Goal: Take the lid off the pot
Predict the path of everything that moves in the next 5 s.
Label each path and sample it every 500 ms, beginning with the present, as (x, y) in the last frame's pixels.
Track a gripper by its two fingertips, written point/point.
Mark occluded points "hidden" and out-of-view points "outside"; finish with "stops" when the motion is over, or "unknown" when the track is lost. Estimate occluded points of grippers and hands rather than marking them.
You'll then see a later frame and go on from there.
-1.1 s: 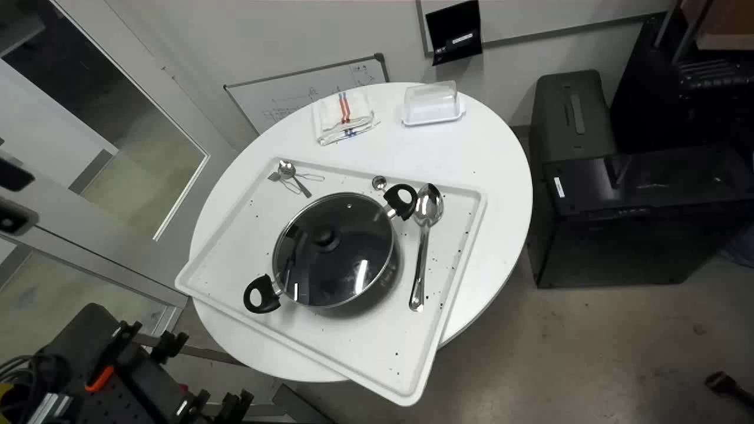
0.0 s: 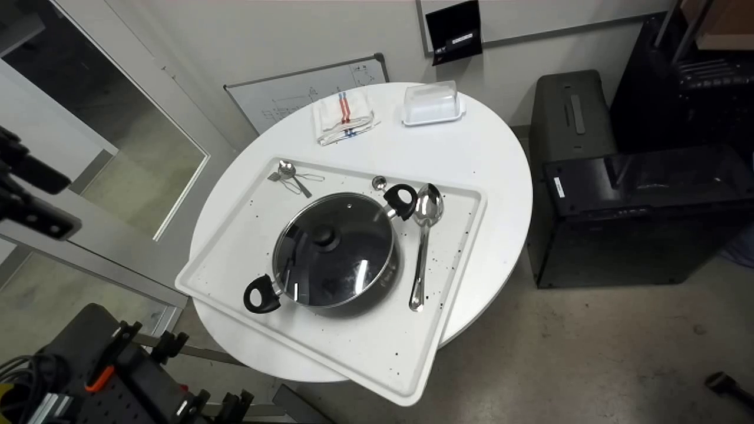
glass lid with black knob: (333, 250) (333, 250) (333, 250) (333, 250) (333, 250) (333, 250) (334, 250) (335, 250) (336, 250) (337, 248) (333, 227)
gripper: (73, 230)/(67, 189) (165, 221)/(146, 185) (244, 211)/(216, 185) (292, 217)/(262, 195) (314, 229)/(284, 210) (328, 238)/(299, 219) (337, 245)/(307, 227) (340, 246)/(317, 233) (338, 243)/(322, 234) (340, 241)/(324, 232) (335, 219)/(318, 211)

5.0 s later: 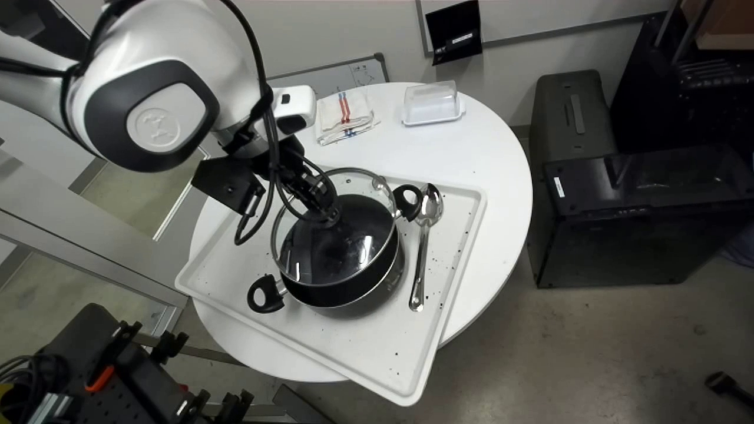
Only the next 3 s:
glass lid with black knob: (333, 227) (300, 217) (266, 208) (250, 213) (247, 227) (263, 242) (267, 245)
gripper: (335, 219)/(318, 211) (308, 203)/(291, 200) (267, 191)/(250, 194) (240, 194)/(224, 200) (248, 214)/(232, 220) (264, 229)/(248, 234) (267, 234)/(253, 240)

